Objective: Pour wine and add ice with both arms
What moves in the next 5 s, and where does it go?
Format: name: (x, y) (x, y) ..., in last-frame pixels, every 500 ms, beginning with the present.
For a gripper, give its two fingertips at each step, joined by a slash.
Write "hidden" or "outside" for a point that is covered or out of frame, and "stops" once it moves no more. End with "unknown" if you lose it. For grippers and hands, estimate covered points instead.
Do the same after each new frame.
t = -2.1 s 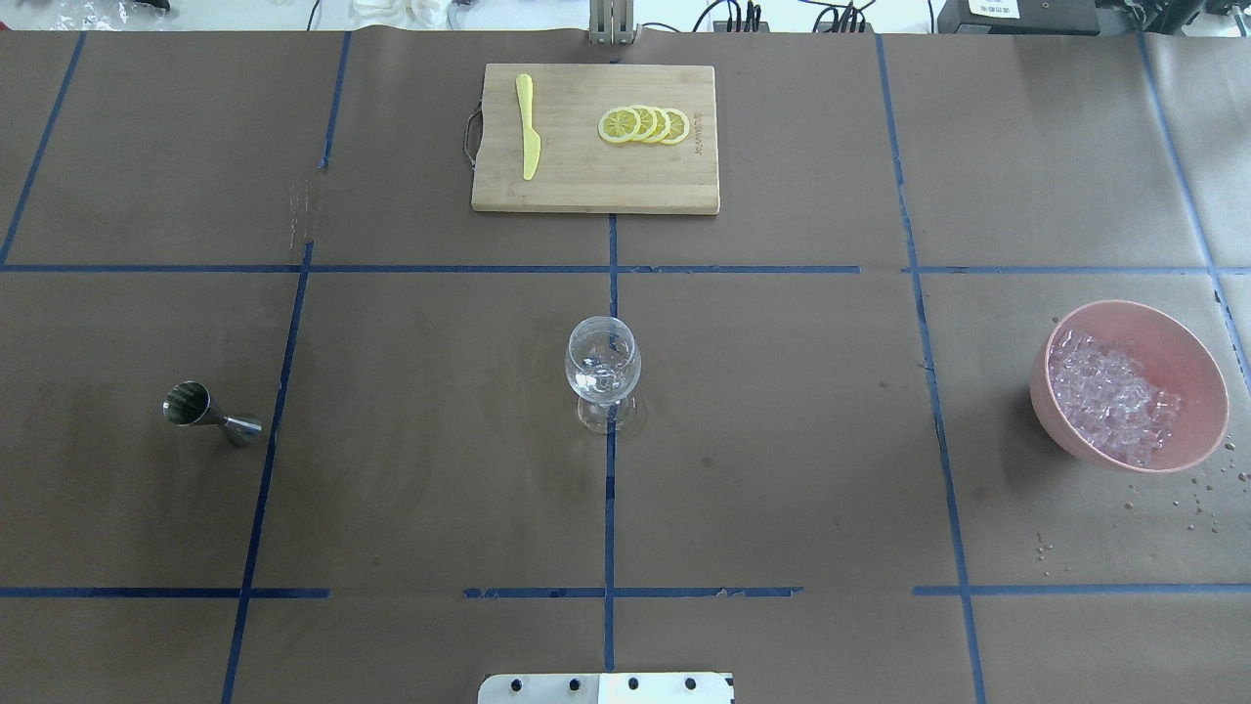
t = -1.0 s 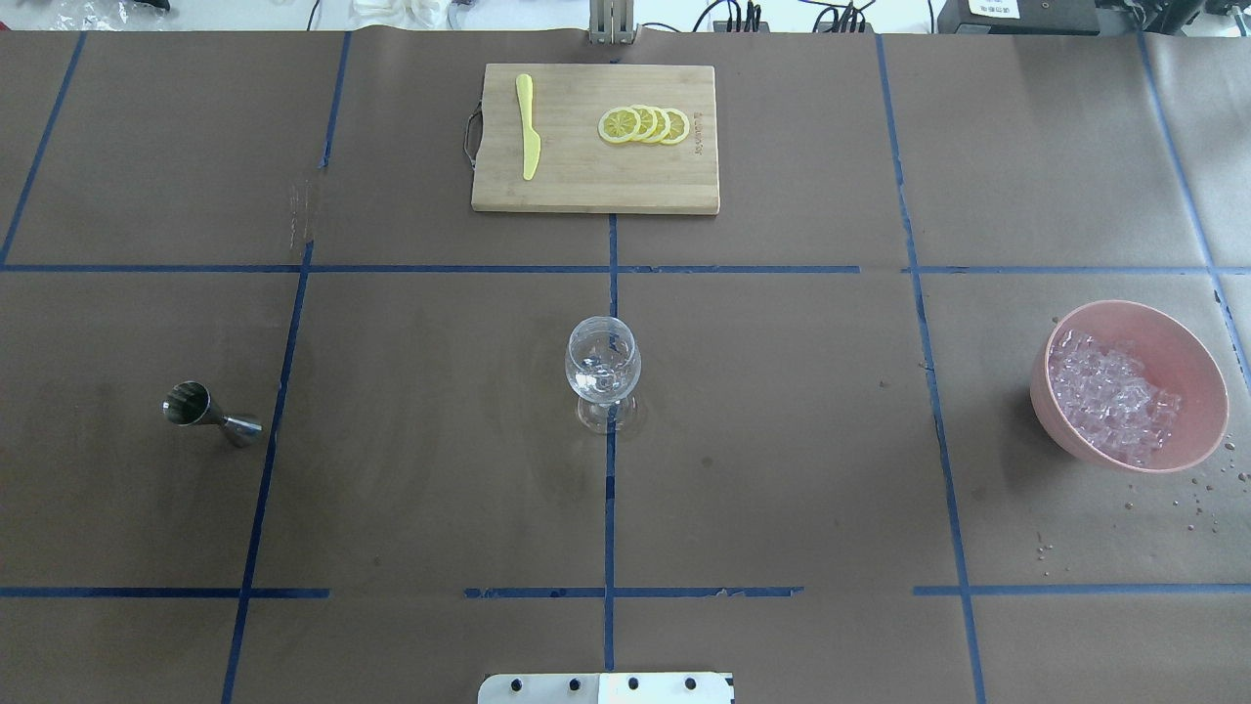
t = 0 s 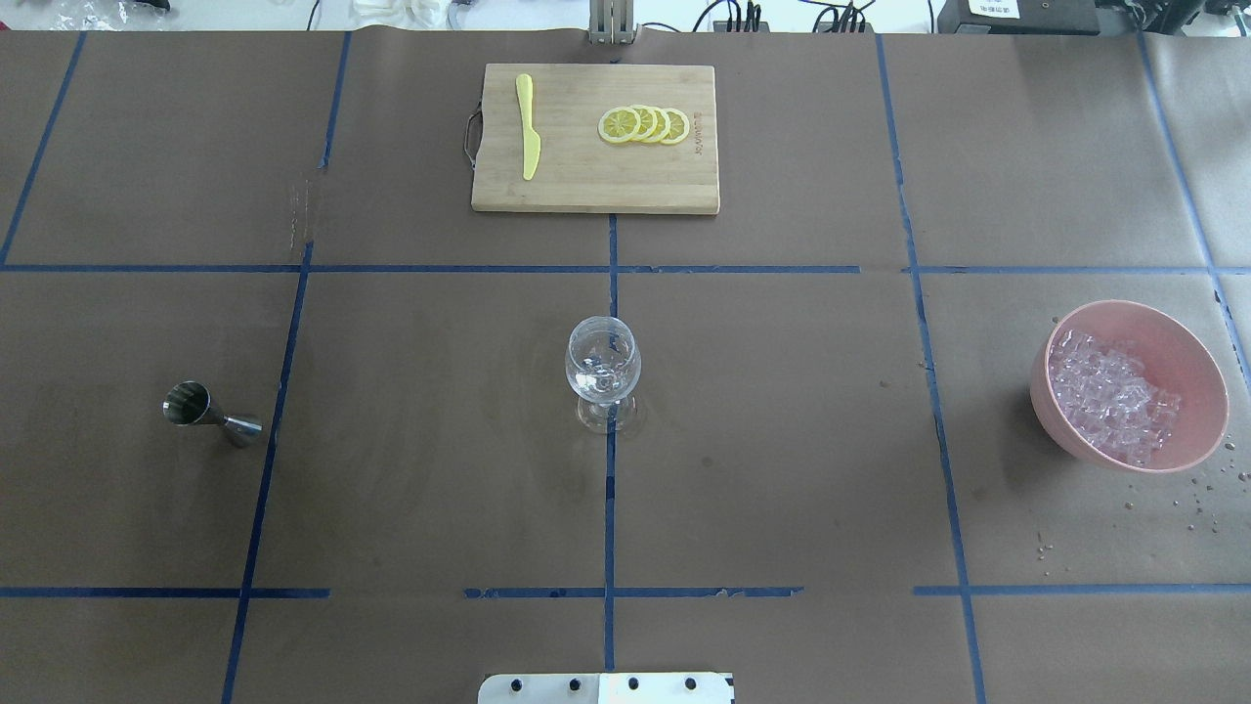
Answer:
robot's left gripper: outside outside/(29, 294) (37, 344)/(93, 372) (79, 403)/(136, 428) (110, 431)/(172, 453) (135, 442)/(206, 465) (160, 435)/(233, 452) (170, 435)/(241, 448) (163, 430)/(236, 443) (171, 414)/(245, 426) (178, 408)/(248, 420)

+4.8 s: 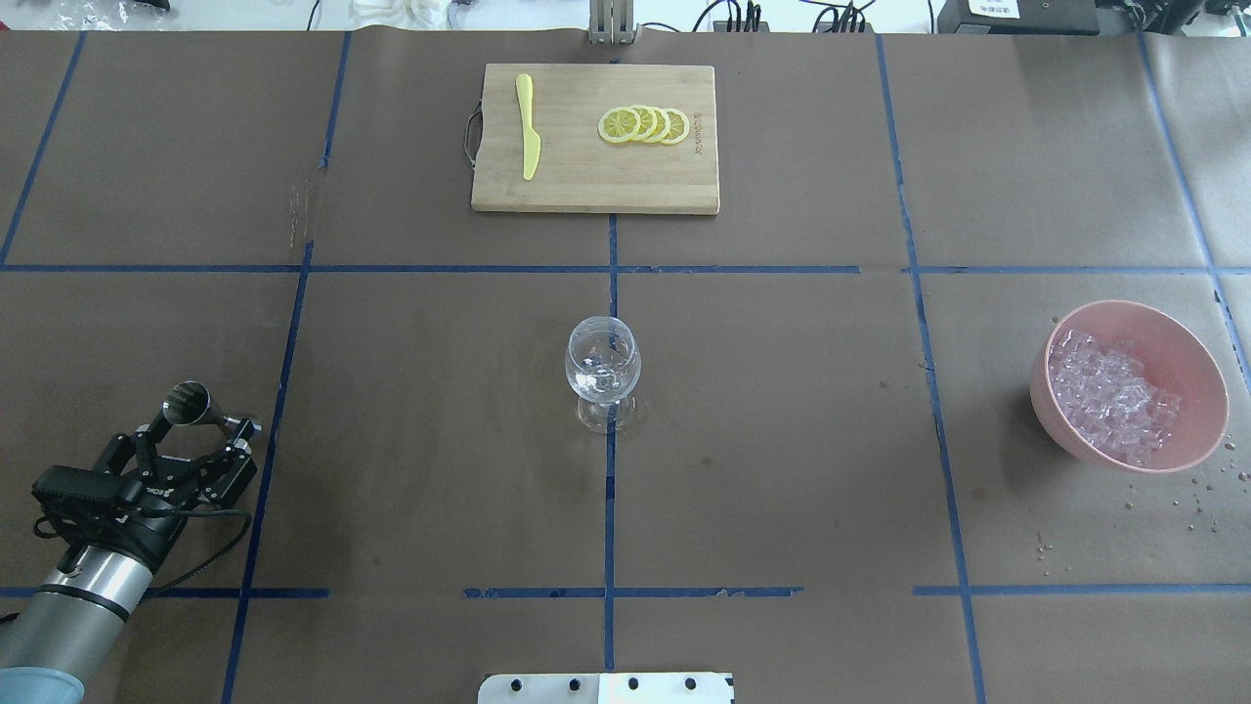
steel jigger: (209, 413) (206, 412) (204, 411) (200, 401) (264, 349) (357, 326) (456, 325) (510, 321) (544, 316) (545, 307) (536, 300)
robot's left gripper: (176, 409)/(248, 421) (184, 407)/(249, 417) (203, 404)/(242, 411) (213, 394)/(230, 396) (274, 330)/(292, 334) (382, 319)/(399, 327) (478, 322)/(495, 333) (502, 315)/(517, 329) (528, 304)/(541, 320) (534, 293)/(544, 311) (524, 276)/(530, 294)

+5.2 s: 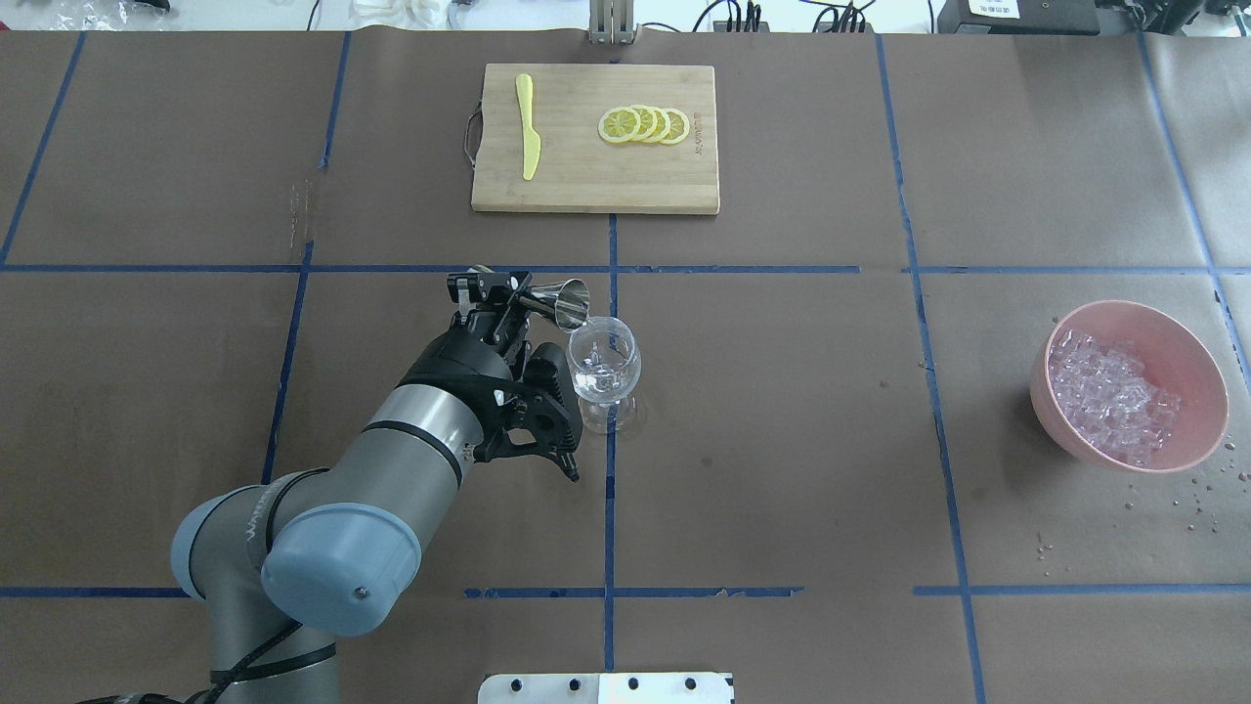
steel jigger: (532, 297) (534, 297) (534, 299) (536, 299) (538, 291) (538, 279) (449, 293) (284, 331) (207, 358) (187, 371) (185, 374)
robot's left gripper: (524, 275)/(529, 293) (529, 274)/(530, 292) (530, 275)/(528, 293) (536, 274)/(532, 291) (539, 266)/(534, 283) (519, 252)/(525, 271) (424, 282)/(438, 297) (280, 325)/(297, 336) (208, 358)/(224, 366) (203, 370)/(218, 376) (203, 372)/(218, 376)

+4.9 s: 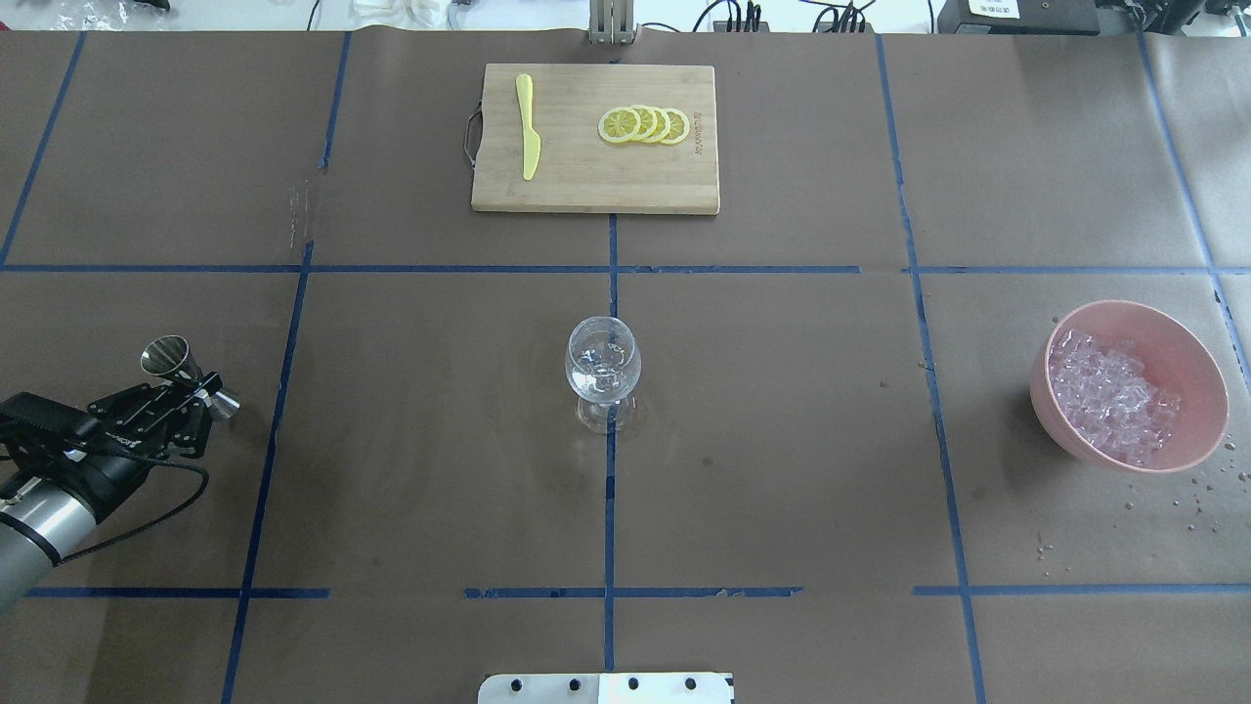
steel jigger: (186, 374) (184, 377) (182, 389) (186, 397) (190, 403) (190, 405) (191, 407) (193, 414) stops
robot's left gripper: (203, 372)/(218, 376) (201, 376)/(216, 380) (199, 383)/(214, 387) (204, 397)/(220, 402) (205, 400)/(220, 405) (205, 402)/(221, 406) (206, 404)/(225, 409) (191, 404)/(235, 417) (170, 428)/(234, 459) (69, 435)/(129, 484) outside/(2, 451)
robot's right gripper: outside outside outside outside outside outside outside outside outside outside (1176, 316)/(1246, 317)

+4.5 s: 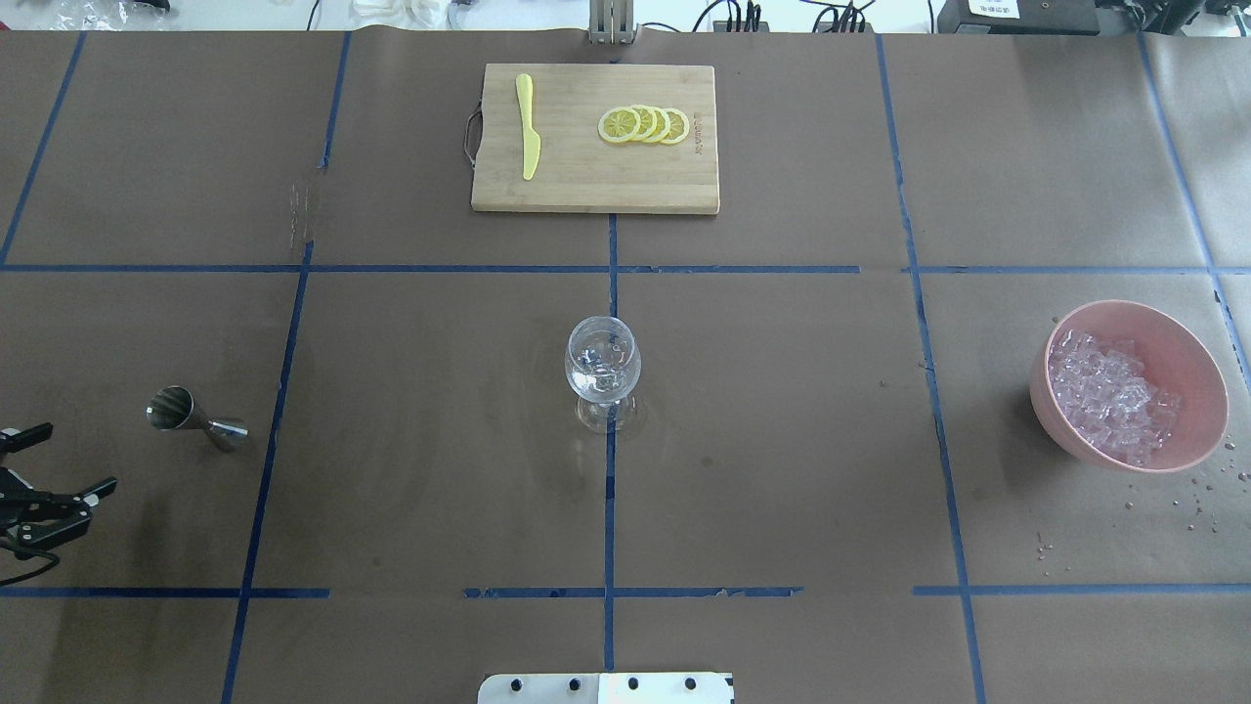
clear ice cube: (1116, 418) (1116, 418) (1116, 418) (1116, 418) (1116, 418) (1116, 418) (1118, 417) (1100, 388) (928, 309) (664, 315) (586, 329)
robot's left gripper: (60, 433)/(119, 483) outside outside outside outside outside outside outside outside stops
robot's right gripper: outside (1169, 320)/(1239, 322) (1111, 393)/(1181, 382) (1096, 416)/(1157, 392) (1099, 422)/(1150, 390) (1101, 422)/(1145, 393) (1111, 414)/(1127, 403) (1093, 360)/(1110, 351) (875, 316)/(894, 318) (648, 343)/(672, 348) (587, 346)/(612, 353)

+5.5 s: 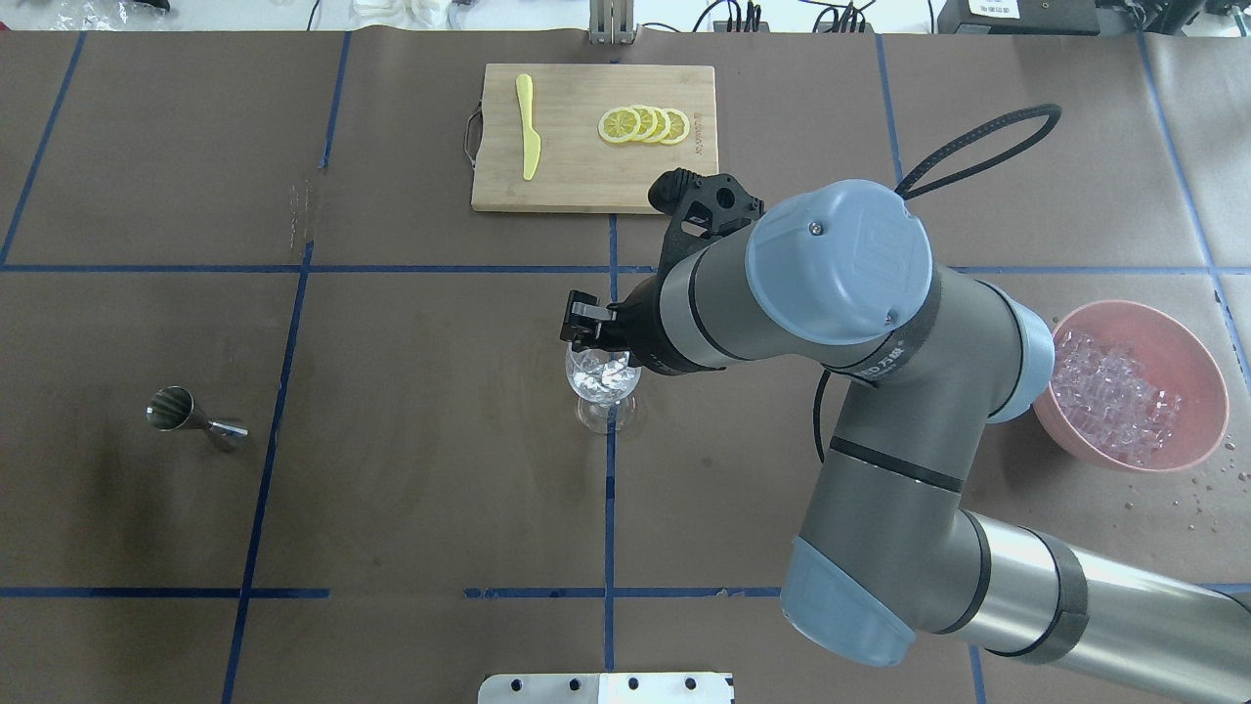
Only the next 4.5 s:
robot's left gripper: outside outside outside/(14, 336) outside outside outside outside outside outside outside
robot's right gripper: (574, 342)/(631, 358) (664, 321)/(746, 341) (929, 279)/(1005, 276) (1144, 237)/(1214, 222) (1246, 231)/outside outside outside outside outside outside

